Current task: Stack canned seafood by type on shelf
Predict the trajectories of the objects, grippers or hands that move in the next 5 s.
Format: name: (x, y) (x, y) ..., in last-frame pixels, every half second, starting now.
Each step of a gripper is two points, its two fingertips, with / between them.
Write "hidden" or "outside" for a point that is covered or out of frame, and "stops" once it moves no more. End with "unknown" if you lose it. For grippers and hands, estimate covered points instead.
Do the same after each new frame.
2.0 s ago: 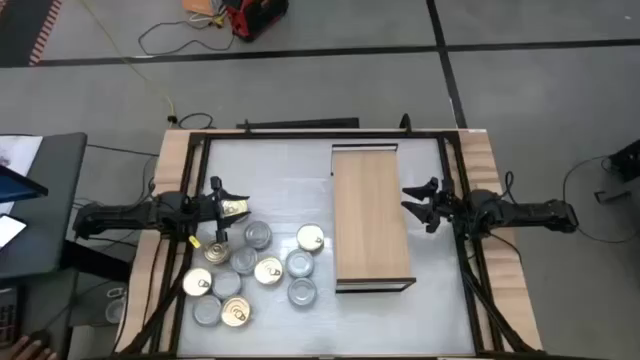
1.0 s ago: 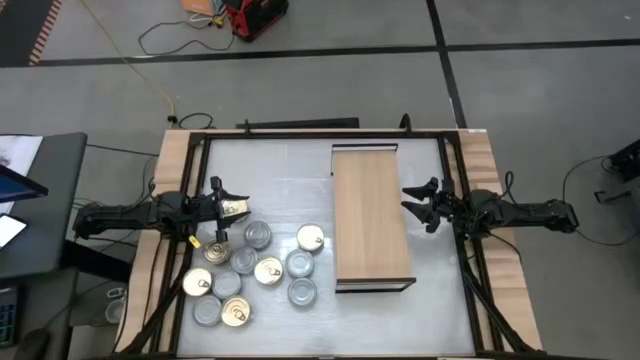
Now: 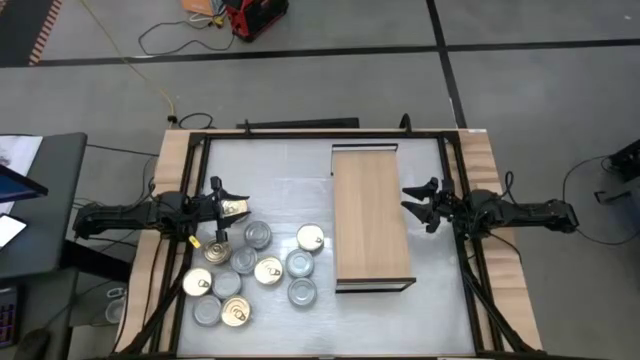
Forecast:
robot's left gripper: (250, 201)/(252, 213) (251, 202)/(251, 214) (250, 202)/(250, 212) (247, 218)/(243, 230) (250, 215)/(247, 227) (254, 206)/(252, 219) (266, 206)/(266, 219) (270, 214)/(270, 226) (268, 217)/(267, 227) (266, 212)/(265, 221) (262, 216)/(262, 223)
robot's right gripper: (401, 202)/(403, 189) (401, 202)/(403, 189) (401, 202)/(403, 189) (402, 201)/(403, 190) (413, 186)/(407, 183) (409, 189)/(406, 183) (404, 205)/(403, 190) (382, 211)/(384, 193) (372, 220)/(372, 198) stops

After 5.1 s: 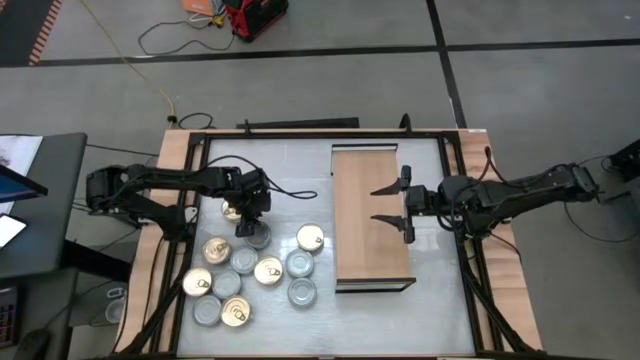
silver-topped can: (258, 236) (261, 223) (269, 193) (272, 183) (269, 180) hidden hidden hidden hidden hidden (337, 183)
robot's left gripper: (262, 217)/(261, 223) (262, 207)/(262, 207) (258, 183)/(258, 183) (272, 158)/(280, 168) (271, 151)/(278, 171) (279, 176)/(270, 194) (284, 183)/(271, 196) (272, 186)/(266, 192) (278, 187)/(274, 195) (309, 180)/(308, 189) (336, 174)/(338, 179)
robot's right gripper: (371, 216)/(371, 193) (371, 215)/(371, 192) (368, 217)/(368, 194) (367, 213)/(367, 191) (367, 214)/(367, 192) (367, 215)/(367, 193) (368, 220)/(367, 198) (368, 223)/(368, 201) (370, 222)/(369, 199) (380, 216)/(380, 195) (387, 206)/(389, 185)

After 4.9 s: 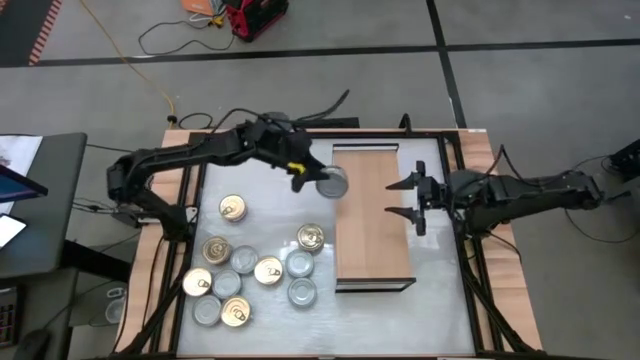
silver-topped can: (332, 182) (358, 189) (362, 192) stops
gold pull-tab can: (233, 208) (233, 208) (233, 208) (233, 208) (233, 208) (233, 208) (233, 208) (234, 207) (240, 203) (242, 199) (238, 195)
robot's left gripper: (330, 172)/(331, 178) (353, 176)/(355, 181) (355, 165)/(360, 180) (329, 183)/(327, 205) (261, 184)/(266, 203) (247, 187)/(247, 202) (242, 190)/(239, 198) (239, 195)/(237, 201) (242, 195)/(241, 195) (257, 174)/(257, 174) (257, 174)/(257, 179)

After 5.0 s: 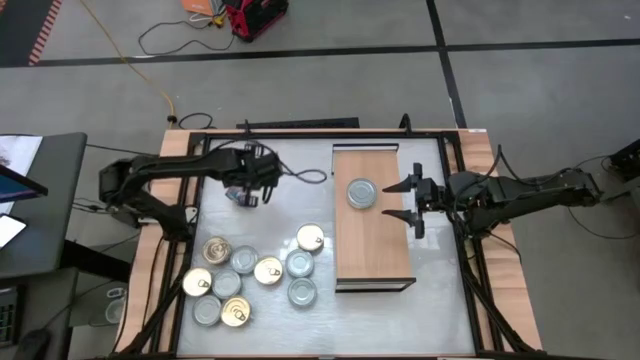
gold pull-tab can: (238, 195) hidden hidden hidden hidden hidden (367, 232) (363, 236) (359, 240) stops
robot's left gripper: (257, 174)/(257, 179) (251, 187)/(245, 209) (248, 192)/(241, 206) (258, 192)/(254, 203) (299, 218)/(294, 230) (349, 237)/(343, 245) (371, 230)/(364, 242) (364, 234)/(356, 248) (361, 240)/(352, 255) (315, 217)/(312, 236) (263, 244)/(262, 260)
robot's right gripper: (382, 211)/(383, 190) (380, 211)/(381, 190) (380, 210)/(380, 189) (381, 210)/(382, 189) (391, 205)/(392, 185) (401, 202)/(402, 182) (402, 207)/(402, 186) (402, 206)/(402, 185) (399, 207)/(399, 186) stops

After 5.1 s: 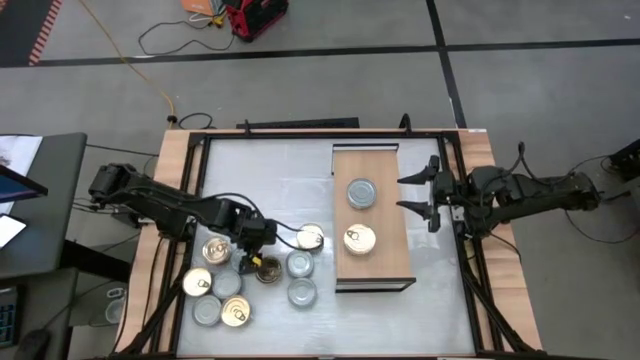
gold pull-tab can: (269, 271) (268, 269) (273, 247) (281, 231) (283, 230) (281, 235) (279, 234) (281, 230) (304, 216) (337, 228) (353, 225)
robot's left gripper: (263, 243)/(263, 259) (271, 246)/(271, 257) (268, 230)/(268, 231) (273, 210)/(274, 213) (278, 218)/(289, 236) (274, 216)/(281, 230) (275, 212)/(280, 223) (275, 213)/(280, 225) (294, 207)/(297, 221) (333, 224)/(331, 239) (344, 218)/(341, 234)

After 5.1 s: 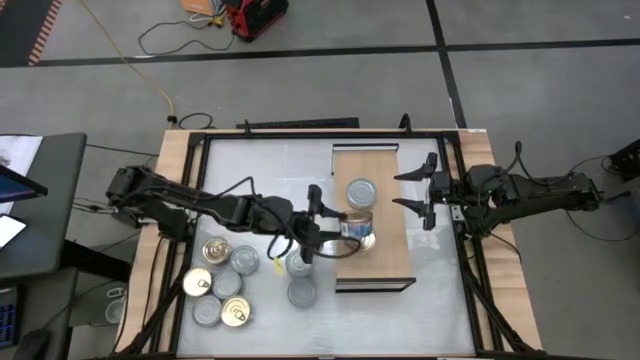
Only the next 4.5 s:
robot's left gripper: (348, 219)/(345, 234) (356, 219)/(352, 232) (351, 221)/(346, 232) (351, 224)/(346, 235) (353, 216)/(346, 231) (341, 215)/(334, 229) (306, 214)/(304, 230) (275, 227)/(279, 242) (290, 244)/(296, 255) (282, 233)/(287, 242)

